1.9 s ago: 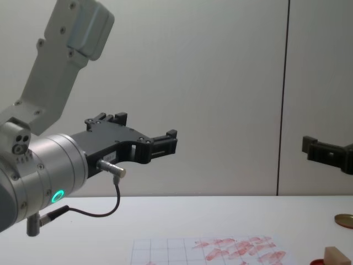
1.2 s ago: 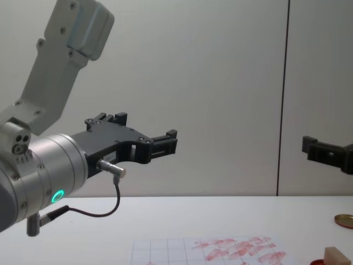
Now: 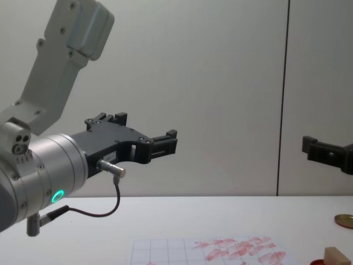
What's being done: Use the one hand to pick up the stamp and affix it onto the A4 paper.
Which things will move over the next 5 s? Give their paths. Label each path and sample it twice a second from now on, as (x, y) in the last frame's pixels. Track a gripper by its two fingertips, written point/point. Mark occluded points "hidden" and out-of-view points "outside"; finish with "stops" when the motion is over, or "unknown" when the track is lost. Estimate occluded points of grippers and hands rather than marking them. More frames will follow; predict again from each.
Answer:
wooden stamp: (337, 261) (337, 261) (337, 261) (337, 261) (337, 261) (337, 261) (337, 261) (338, 262) (339, 263) (338, 259) (329, 233)
robot's right gripper: (303, 144)/(352, 135) (303, 150)/(352, 142) (305, 176)/outside (322, 206)/outside (334, 227)/outside (329, 242)/outside (318, 254)/outside (318, 259)/(343, 256) (329, 263)/(340, 262) outside (328, 249)/(338, 248)

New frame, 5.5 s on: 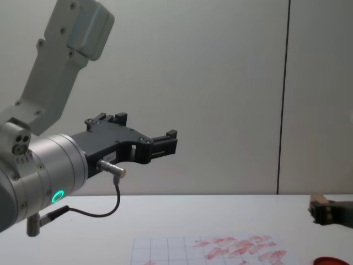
wooden stamp: (320, 208) (285, 236) (265, 256) (259, 264) hidden (262, 264) (261, 237) (268, 196) (299, 191) (331, 218) (340, 240)
robot's right gripper: (312, 206)/(322, 205) (274, 229)/(284, 227) outside/(266, 263) outside outside outside (253, 247)/(263, 245) (257, 189)/(267, 187) (293, 189)/(303, 188) (325, 218)/(335, 216) (331, 240)/(341, 238)

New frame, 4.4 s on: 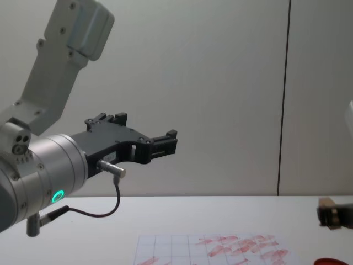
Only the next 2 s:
wooden stamp: (329, 213) (340, 238) (339, 251) (338, 261) (338, 261)
robot's right gripper: (320, 211)/(331, 210) (331, 237)/(341, 235) (330, 248)/(340, 247) (318, 256)/(341, 254) (305, 238)/(348, 233)

